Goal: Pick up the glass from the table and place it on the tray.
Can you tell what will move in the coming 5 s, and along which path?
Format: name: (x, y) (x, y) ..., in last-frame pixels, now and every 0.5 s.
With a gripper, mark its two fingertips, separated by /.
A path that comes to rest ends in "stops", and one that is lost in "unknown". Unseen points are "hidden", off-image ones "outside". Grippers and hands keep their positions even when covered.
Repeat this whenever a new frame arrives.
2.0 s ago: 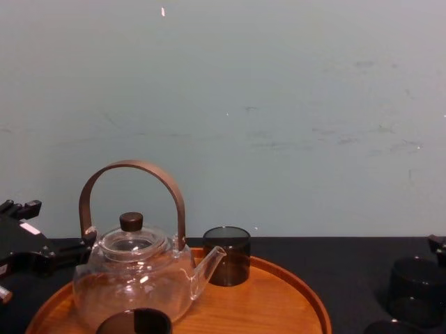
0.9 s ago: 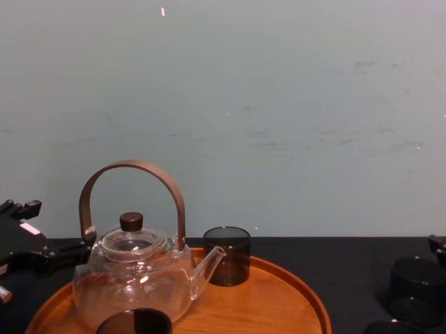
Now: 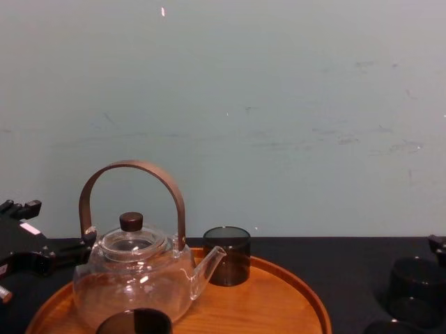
right gripper: (431, 241)/(445, 207) (426, 239)/(445, 205) (397, 250)/(436, 213) (369, 264)/(424, 224) (357, 299)/(412, 255) (360, 325)/(417, 282) (374, 333)/(431, 302) (376, 333)/(433, 319) (375, 333)/(432, 331) (373, 333)/(430, 333) (369, 333)/(425, 333)

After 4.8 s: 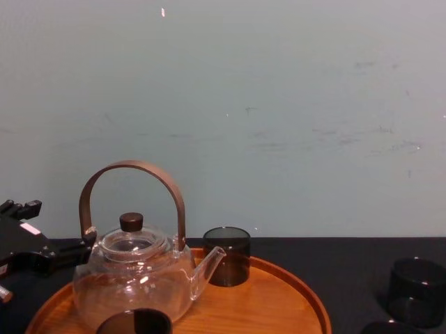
smoked glass cup: (392, 330) (392, 329) (381, 328) (383, 328) (384, 322) (364, 307) (319, 298) (281, 305) (249, 313) (244, 317) (241, 322)
right gripper: (371, 333)/(429, 333) (366, 333)/(421, 333) (354, 333)/(397, 333) (354, 333)/(398, 333) (353, 333)/(396, 322) (329, 328)/(373, 295) (282, 322)/(328, 283) (246, 329)/(291, 290) (215, 333)/(260, 299) (209, 333)/(254, 307) (203, 333)/(256, 307)

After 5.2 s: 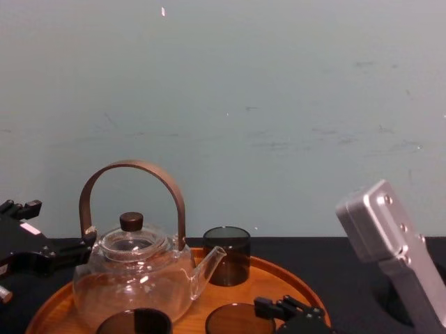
right gripper: (199, 333)/(257, 307) (225, 333)/(282, 319) (251, 333)/(307, 332) (317, 333)/(372, 323) (375, 333)/(426, 316) (408, 324)/(440, 304) (426, 303)/(445, 270) (406, 295)/(445, 262) (401, 293)/(445, 262) (399, 290)/(445, 264) (398, 289)/(444, 266)

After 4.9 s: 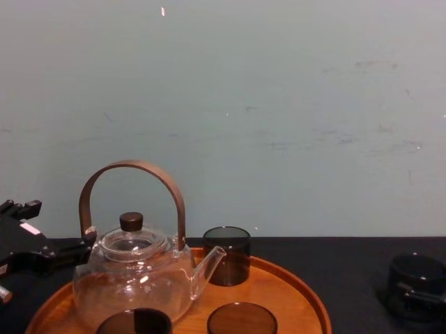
smoked glass cup: (416, 287) (417, 287) (417, 287) (417, 287) (417, 287) (417, 286) (417, 286) (416, 285) (406, 279) (389, 269) (359, 261)
right gripper: (400, 290)/(445, 266) (392, 285)/(438, 267) (392, 285)/(438, 267) (392, 285)/(438, 267) (393, 285)/(438, 267) (393, 285)/(438, 267) (393, 285)/(438, 267) (391, 283)/(436, 266) (384, 277)/(426, 260) (366, 268)/(407, 251) (336, 262)/(376, 243)

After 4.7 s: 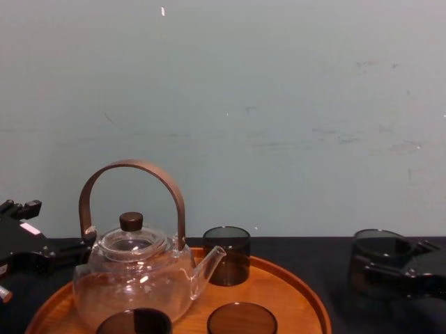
smoked glass cup: (380, 264) (344, 260) (309, 255) (294, 261) (285, 269) (276, 277) (272, 281) (272, 283) stops
right gripper: (357, 264)/(397, 246) (322, 260)/(361, 240) (287, 256)/(325, 234) (273, 262)/(310, 240) (263, 270)/(300, 249) (254, 279)/(290, 258) (250, 282)/(286, 261) (249, 282)/(287, 261) (249, 283)/(290, 261) (258, 287)/(299, 264) (289, 283)/(331, 261)

